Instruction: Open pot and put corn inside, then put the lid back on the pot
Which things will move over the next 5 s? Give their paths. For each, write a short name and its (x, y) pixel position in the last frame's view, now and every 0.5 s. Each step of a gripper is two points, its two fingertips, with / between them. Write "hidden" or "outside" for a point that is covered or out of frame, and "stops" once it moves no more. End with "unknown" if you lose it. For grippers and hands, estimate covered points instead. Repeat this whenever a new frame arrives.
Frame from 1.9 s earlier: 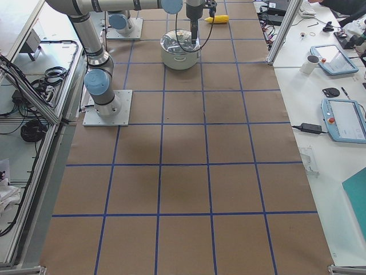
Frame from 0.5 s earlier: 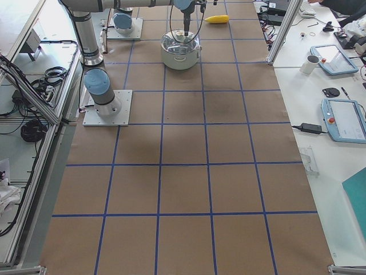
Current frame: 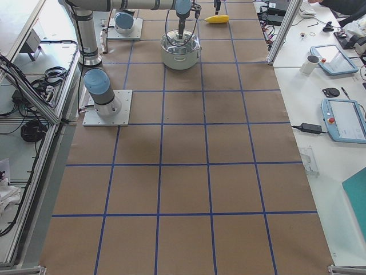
glass pot lid: (180, 41) (180, 40) (180, 37) (180, 34) (181, 39) (184, 48) (186, 57) stops
yellow corn cob: (217, 19) (217, 18) (215, 14) (214, 10) (208, 10) (200, 14) (192, 17) (185, 29) (181, 35) (177, 38) (176, 42)
robot's left gripper: (214, 7)/(216, 14) (216, 12)/(217, 19) (216, 16)/(217, 21) (214, 13)/(215, 15) outside/(211, 2) (207, 3)/(208, 6) (197, 16)/(198, 18) (184, 31)/(185, 33) (182, 35)/(182, 38) (177, 39)/(177, 42) (175, 42)/(175, 44)
robot's right gripper: (182, 30)/(181, 39) (182, 33)/(180, 41) (181, 35)/(179, 40) (181, 33)/(180, 38) (182, 26)/(181, 31) (191, 37)/(191, 43) (188, 47)/(188, 53) stops

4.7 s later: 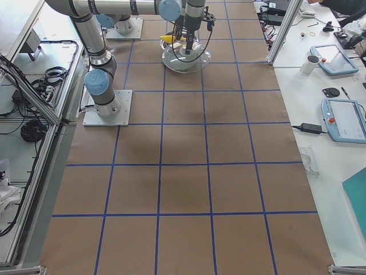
glass pot lid: (186, 58) (186, 58) (185, 57) (184, 56) (183, 52) (181, 46) (179, 40) stops
yellow corn cob: (175, 40) (177, 45) (179, 49) stops
robot's left gripper: (175, 40)/(175, 43) (175, 41)/(176, 46) (176, 39)/(178, 47) (180, 33)/(182, 41) (192, 6)/(194, 13) outside outside stops
robot's right gripper: (188, 48)/(188, 54) (187, 48)/(187, 54) (187, 48)/(187, 54) (187, 47)/(187, 53) (184, 41)/(185, 47) (182, 33)/(182, 38) (180, 34)/(179, 38) stops

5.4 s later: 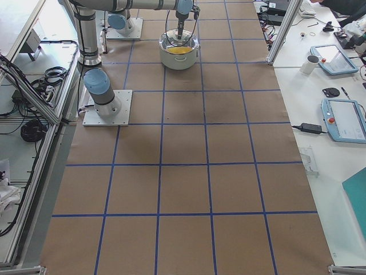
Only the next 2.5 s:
robot's right gripper: (180, 34)/(179, 39) (180, 35)/(180, 40) (180, 36)/(180, 40) (180, 33)/(179, 40) (183, 27)/(183, 36) (189, 34)/(190, 45)

